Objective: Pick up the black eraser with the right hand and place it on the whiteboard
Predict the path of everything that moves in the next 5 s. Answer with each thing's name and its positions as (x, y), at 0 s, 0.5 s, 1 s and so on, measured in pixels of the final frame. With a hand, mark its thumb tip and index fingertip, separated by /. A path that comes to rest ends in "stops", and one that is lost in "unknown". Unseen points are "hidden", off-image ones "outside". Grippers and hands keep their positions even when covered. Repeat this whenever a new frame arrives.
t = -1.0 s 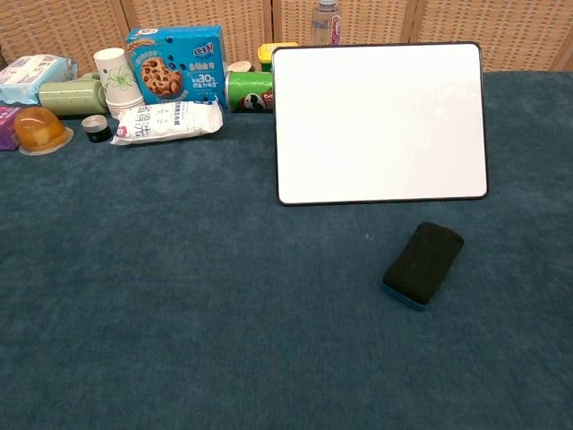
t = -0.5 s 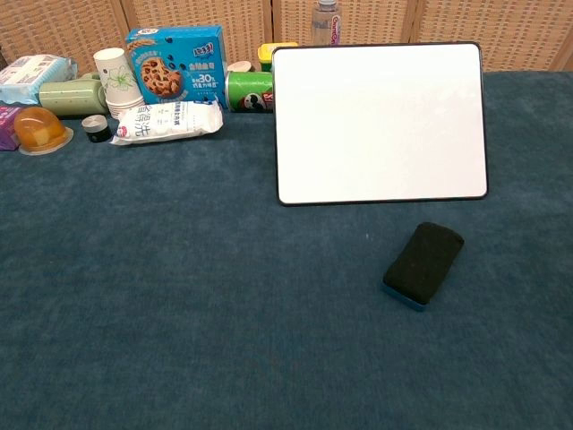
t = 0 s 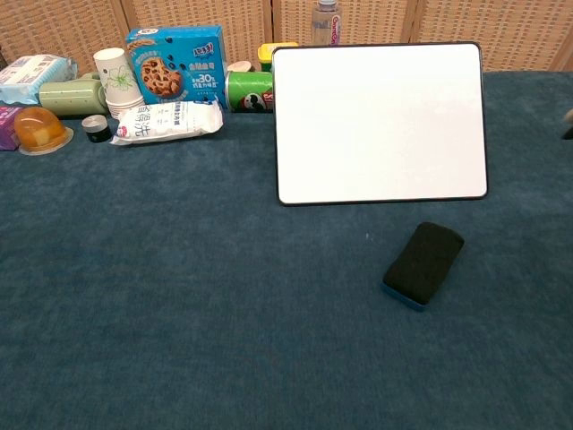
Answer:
black eraser with blue base: (424, 266) (424, 266) (424, 266) (424, 266) (436, 272) (431, 216) (423, 122) (408, 90) (418, 79) (418, 81) (413, 82)
silver five-fingered robot hand: (571, 233)/(563, 137) (526, 260)/(437, 175) (466, 288)/(382, 222) (455, 297)/(381, 241) (453, 297)/(409, 259) (440, 244)/(411, 199) (421, 151)/(409, 101) (402, 116)/(397, 70) (405, 104)/(406, 60) (404, 104)/(408, 53) (403, 103)/(399, 15)

